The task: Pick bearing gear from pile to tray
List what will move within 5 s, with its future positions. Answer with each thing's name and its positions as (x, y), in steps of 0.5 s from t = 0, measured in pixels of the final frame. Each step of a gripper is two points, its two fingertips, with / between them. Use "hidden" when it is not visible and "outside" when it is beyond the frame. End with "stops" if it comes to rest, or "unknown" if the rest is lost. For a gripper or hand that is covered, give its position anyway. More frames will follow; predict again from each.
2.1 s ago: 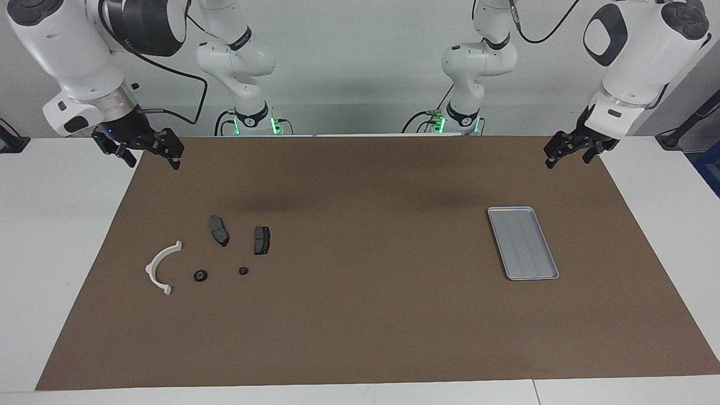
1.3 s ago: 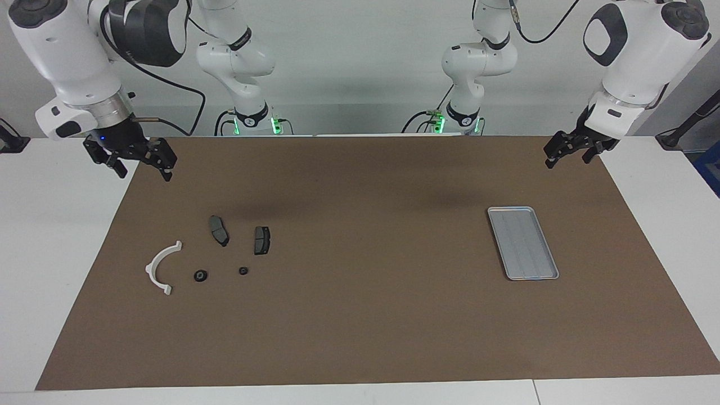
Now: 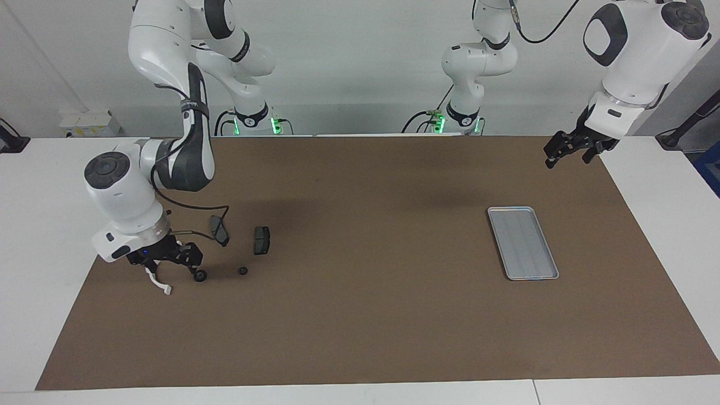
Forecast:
larger black bearing gear: (200, 276) (200, 276) (200, 276) (200, 276) (200, 276) (198, 277) (202, 269) (248, 254) (333, 243) (364, 251) (370, 259)
robot's right gripper: (155, 269)/(192, 270) (171, 283)/(206, 283) (180, 284)/(215, 284) (190, 281)/(217, 281) (199, 282)/(207, 282) (194, 281)/(203, 281) (187, 271)/(197, 271) (256, 253)/(266, 254) (339, 242)/(348, 244) (360, 258)/(369, 260) (367, 266)/(375, 268)

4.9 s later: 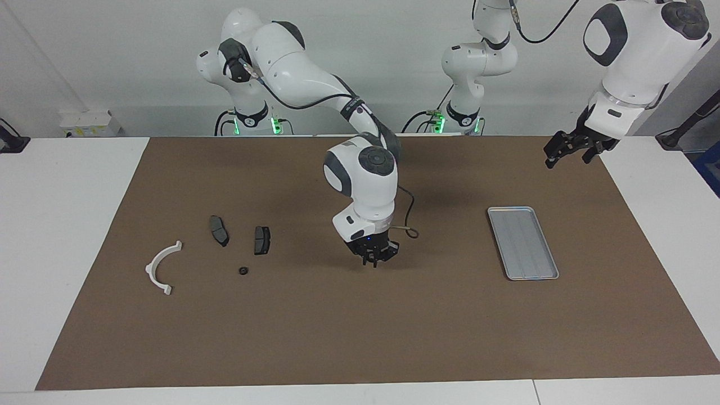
robot's right gripper: (367, 265)/(375, 267) (363, 267)/(371, 269) (362, 268)/(371, 270) (347, 269)/(369, 275) (294, 272)/(323, 277) (185, 245)/(226, 247) (145, 226)/(186, 225) (181, 241)/(220, 238) stops

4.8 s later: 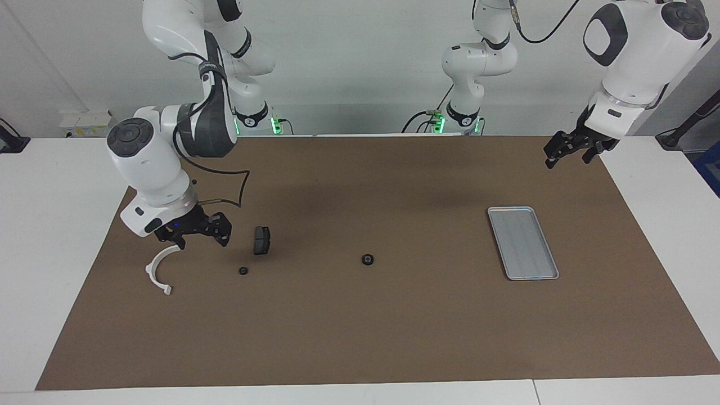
robot's right gripper: (184, 245)/(222, 243) (183, 246)/(221, 243) (188, 261)/(224, 258) (214, 275)/(250, 272) (223, 283)/(257, 280) (227, 281)/(257, 279) (229, 279)/(259, 276) (230, 276)/(260, 274) (237, 276)/(252, 274) (239, 275)/(247, 275) (224, 273)/(233, 272)

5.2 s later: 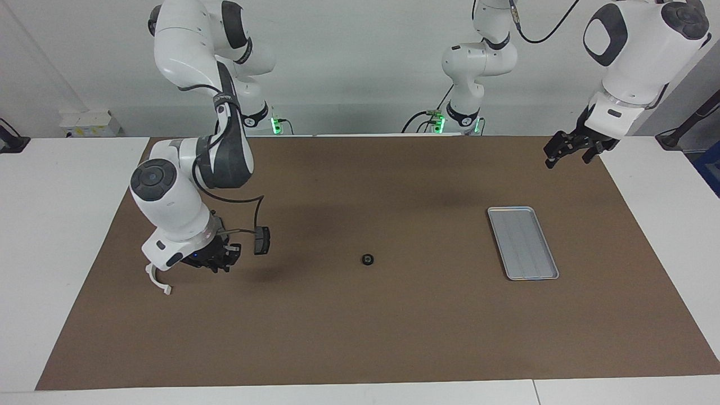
smaller black bearing gear: (221, 268) (260, 268) (310, 263) (334, 262) (343, 263) stops
robot's right gripper: (217, 269)/(226, 269) (275, 266)/(284, 266) (317, 265)/(325, 266) (336, 265)/(345, 266) (339, 266)/(347, 267) (342, 266)/(350, 267) (340, 267)/(351, 268) (329, 264)/(361, 267) (295, 274)/(330, 276) (187, 277)/(228, 274) (118, 227)/(164, 228)

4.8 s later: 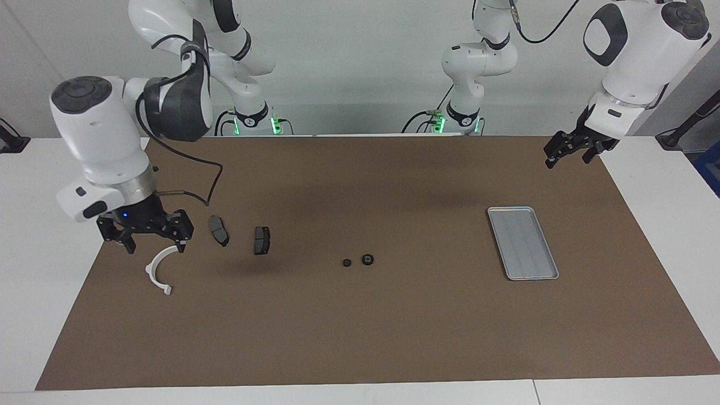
robot's left gripper: (551, 165)/(586, 160) (550, 165)/(585, 160) (548, 165)/(582, 160) (518, 173)/(550, 167) (446, 213)/(475, 204) (410, 251)/(438, 238) (395, 265)/(422, 250) (361, 272)/(387, 257) (359, 272)/(385, 256) (360, 269)/(381, 257) (360, 268)/(379, 257)
robot's right gripper: (134, 250)/(180, 249) (115, 190)/(161, 193) (142, 176)/(182, 178) (147, 174)/(187, 176) (145, 174)/(184, 177) (141, 175)/(180, 178) stops

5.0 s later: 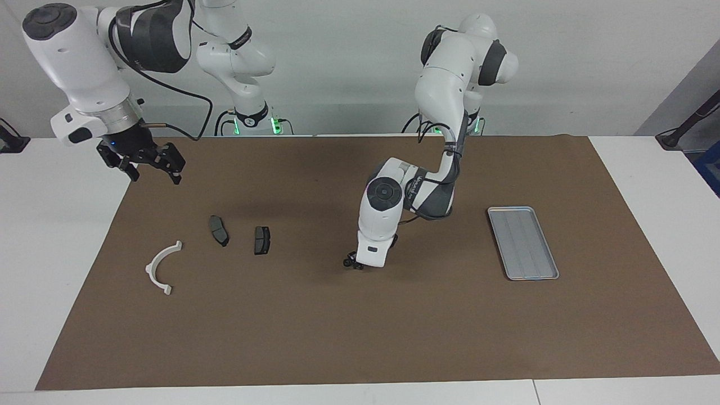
larger black bearing gear: hidden hidden hidden (434, 237) (475, 225) (513, 215) (520, 221) (517, 222) stops
robot's left gripper: (360, 268)/(379, 257) (362, 265)/(373, 259) (376, 268)/(385, 262) (434, 240)/(443, 234) (478, 218)/(488, 215) (510, 216)/(520, 214) (517, 223)/(526, 221) (514, 224)/(523, 222) (514, 227)/(524, 225) (512, 229)/(522, 226) (512, 235)/(538, 228)

